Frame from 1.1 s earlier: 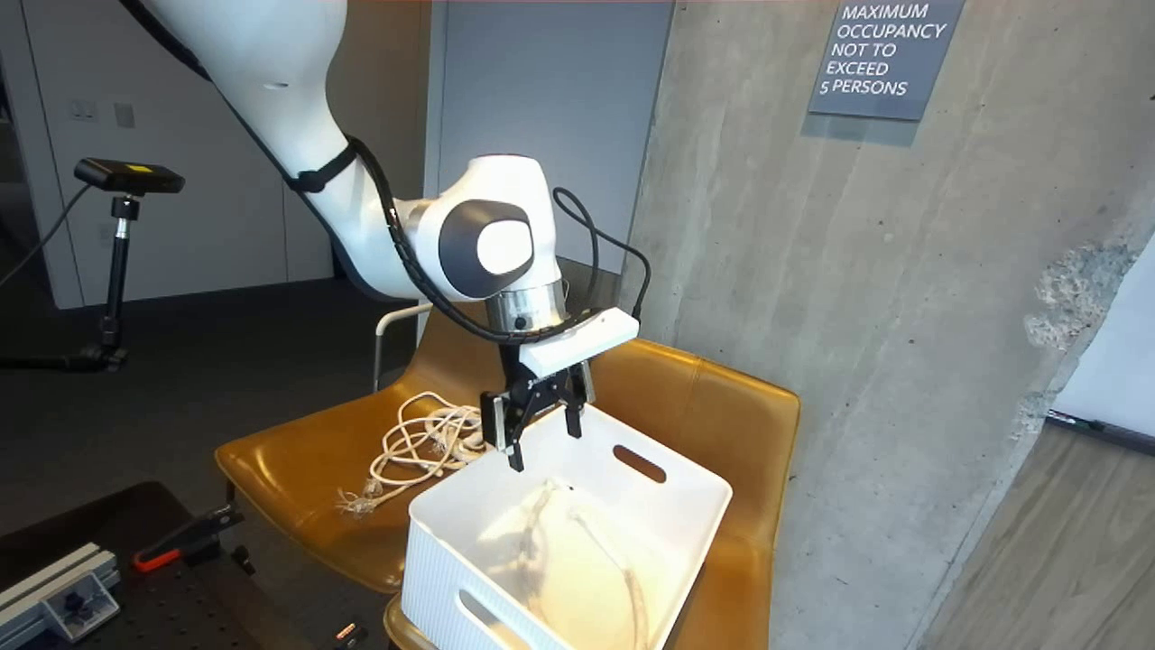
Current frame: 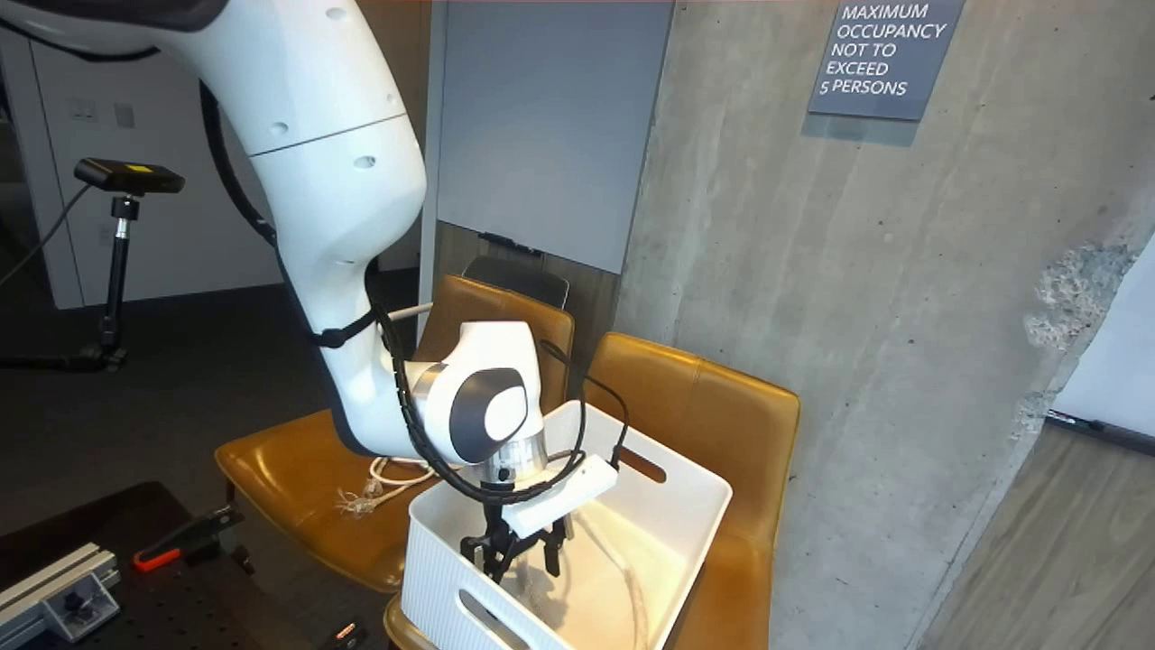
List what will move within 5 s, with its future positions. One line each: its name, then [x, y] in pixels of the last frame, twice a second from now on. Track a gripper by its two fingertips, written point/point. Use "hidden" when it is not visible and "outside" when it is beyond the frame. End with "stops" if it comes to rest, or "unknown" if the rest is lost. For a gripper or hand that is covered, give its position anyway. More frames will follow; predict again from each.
thick white rope: [577, 578] [577, 578] [577, 578] [577, 578] [577, 578] [576, 578] [568, 576] [553, 571] [532, 526] [508, 454] [484, 387]
white plastic bin: [561, 540] [561, 540] [561, 540] [561, 540] [561, 540] [559, 539] [552, 538] [551, 538] [550, 538] [540, 532] [538, 531]
gripper: [551, 572]/[498, 610] [603, 533]/[558, 572] [632, 526]/[591, 565] [661, 538]/[624, 579] [656, 557]/[619, 598] [644, 584]/[621, 609] [636, 592]/[630, 597] [606, 558]/[600, 564] [568, 464]/[563, 468] [526, 385]/[521, 389] [484, 305]/[478, 309]

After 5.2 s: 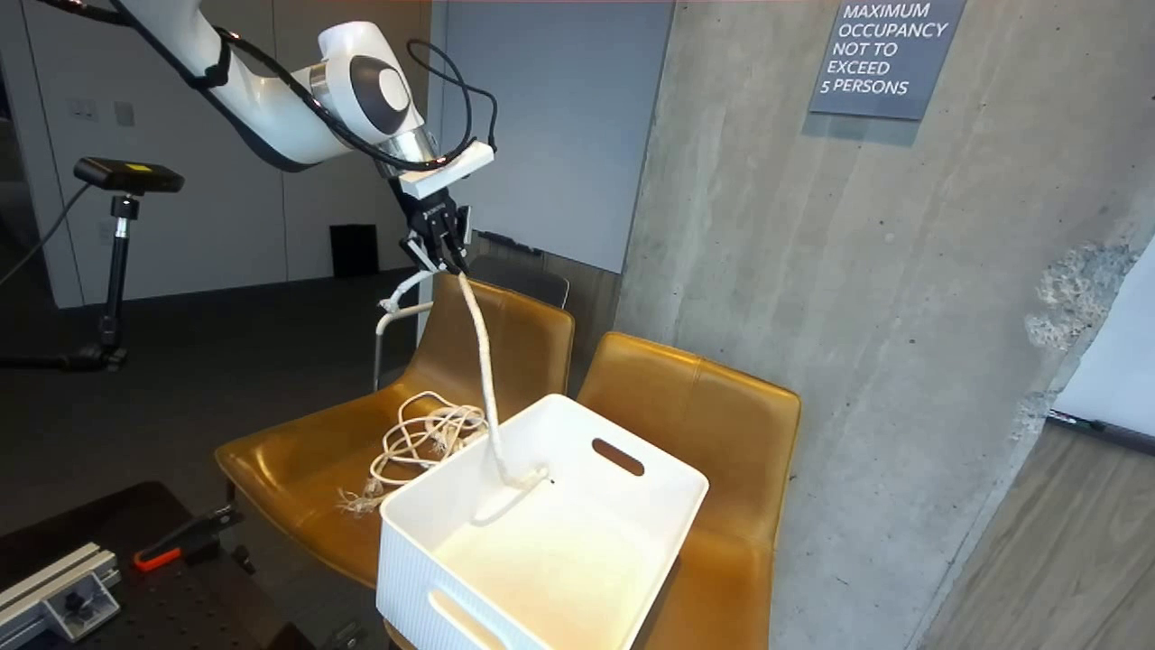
thick white rope: [475, 361] [462, 343] [449, 325] [406, 325] [399, 347] [425, 375] [425, 391] [411, 401] [404, 419] [392, 455] [392, 455]
gripper: [466, 272]/[461, 275] [438, 229]/[434, 232] [413, 223]/[409, 227] [385, 225]/[381, 229] [401, 250]/[397, 253] [471, 297]/[466, 300] [469, 336]/[464, 339] [434, 333]/[428, 337] [438, 333]/[423, 344] [449, 312]/[412, 340] [452, 309]/[412, 339]

